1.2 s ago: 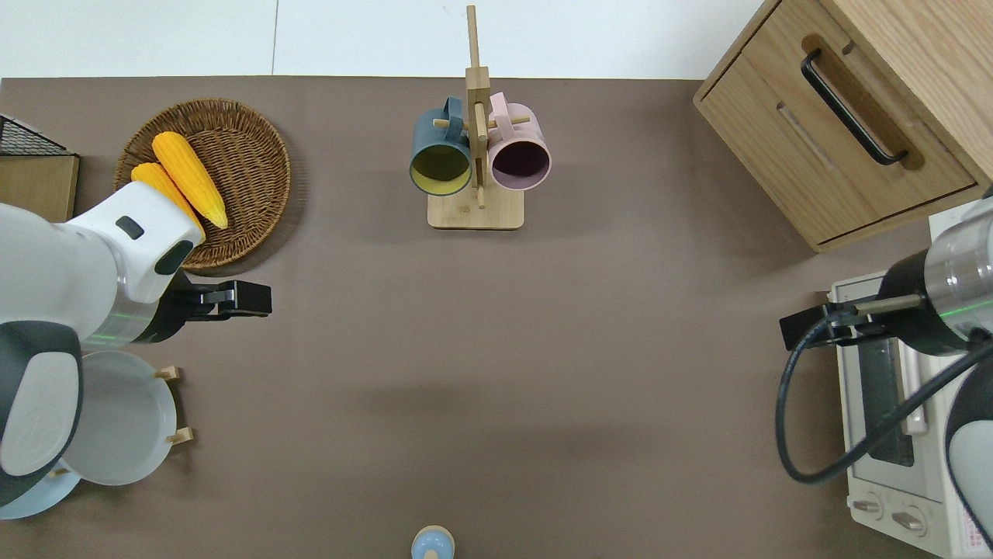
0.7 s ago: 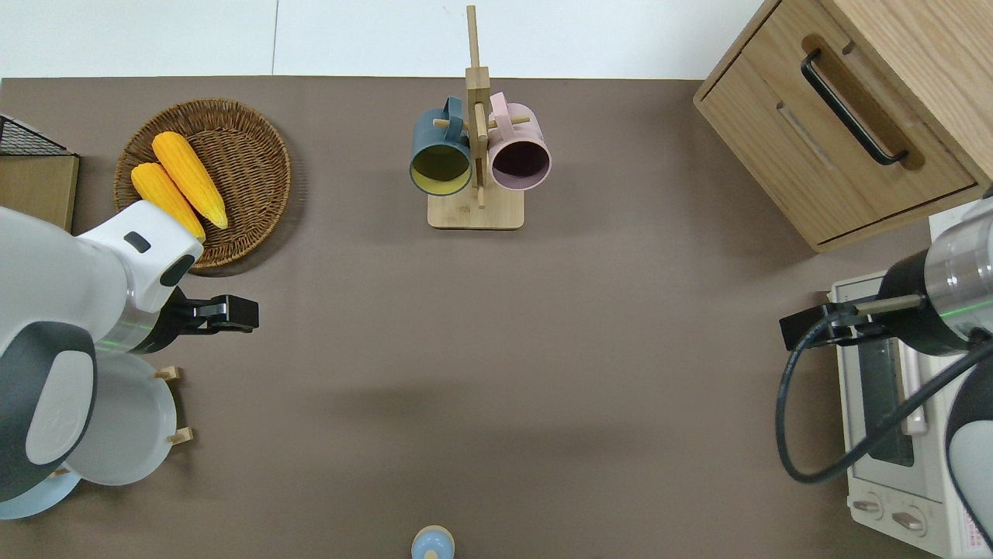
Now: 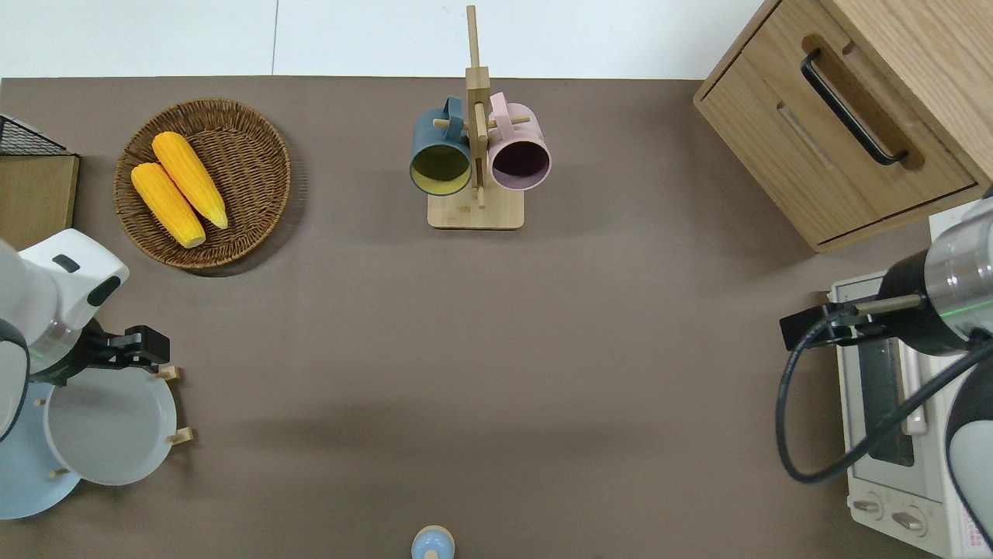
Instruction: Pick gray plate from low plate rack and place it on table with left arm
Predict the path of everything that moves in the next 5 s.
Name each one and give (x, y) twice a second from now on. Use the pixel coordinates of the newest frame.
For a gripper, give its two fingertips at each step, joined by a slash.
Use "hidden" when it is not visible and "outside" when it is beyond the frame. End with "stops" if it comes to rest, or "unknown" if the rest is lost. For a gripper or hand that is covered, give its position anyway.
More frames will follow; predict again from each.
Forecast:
gray plate: (110, 419) (110, 419) (110, 419) (116, 416) (111, 413) (151, 407) (198, 401) (243, 399) (274, 409) (285, 413) (282, 414)
robot's left gripper: (154, 366)/(69, 379) (115, 394)/(28, 401) (106, 402)/(28, 406) (83, 407)/(56, 409) (72, 404)/(61, 405) (45, 399)/(34, 399) (127, 388)/(116, 390) (201, 393)/(192, 395) (237, 408)/(229, 410) (247, 410)/(238, 412) (252, 402)/(203, 414)

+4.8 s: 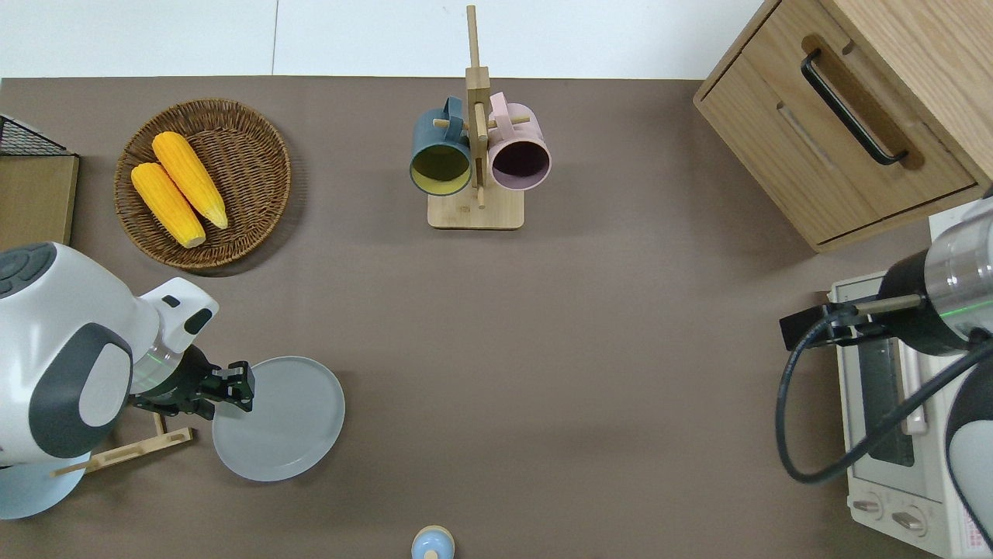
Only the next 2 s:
robot's left gripper: (249, 406)/(216, 414) (250, 398)/(194, 411) (225, 353)/(160, 370) (184, 322)/(108, 336) (167, 298)/(87, 313)

